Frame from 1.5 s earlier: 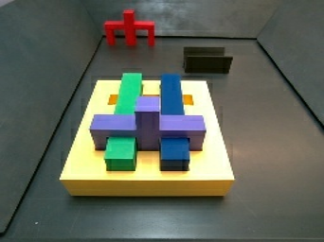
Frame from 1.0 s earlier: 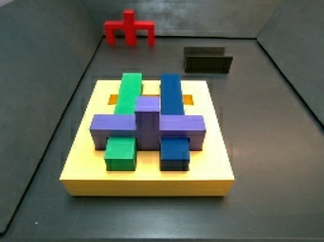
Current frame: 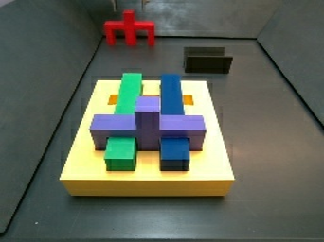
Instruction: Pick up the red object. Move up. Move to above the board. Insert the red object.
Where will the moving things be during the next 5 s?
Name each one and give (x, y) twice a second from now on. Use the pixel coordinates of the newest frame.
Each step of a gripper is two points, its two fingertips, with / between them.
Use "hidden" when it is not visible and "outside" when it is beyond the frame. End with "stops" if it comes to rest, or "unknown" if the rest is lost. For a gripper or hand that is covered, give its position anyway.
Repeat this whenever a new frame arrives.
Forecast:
robot gripper: (115, 11)/(143, 11) (114, 14)/(143, 14) (114, 17)/(142, 17) (115, 20)/(140, 20) (121, 20)/(133, 20) (121, 20)/(134, 20) (121, 21)/(134, 21) (123, 18)/(135, 18) outside outside outside

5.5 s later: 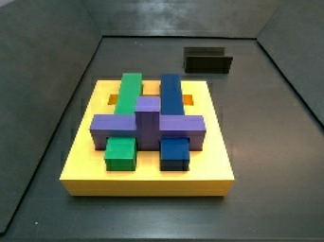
red three-pronged block: hidden (155, 0) (139, 4) (143, 32) (149, 52) (150, 61) (150, 69) (149, 75) (148, 77) stops
robot gripper: outside outside outside outside (137, 39)/(162, 39) (138, 48)/(163, 48) (138, 58)/(162, 58) (137, 64)/(161, 65) (137, 66)/(161, 67) stops

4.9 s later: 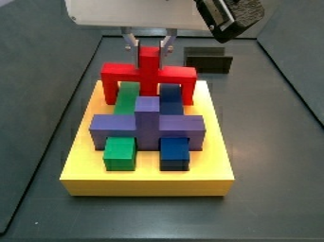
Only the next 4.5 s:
red three-pronged block: (149, 78) (149, 78) (149, 79) (150, 79) (152, 79) (151, 79) (149, 79) (152, 84) (151, 88) (152, 87)
robot gripper: (137, 68)/(161, 69) (138, 69)/(161, 69) (138, 69)/(161, 69) (139, 70)/(163, 70) (142, 71)/(166, 71) (140, 71)/(164, 70) (138, 70)/(162, 70) (142, 75)/(165, 75) stops

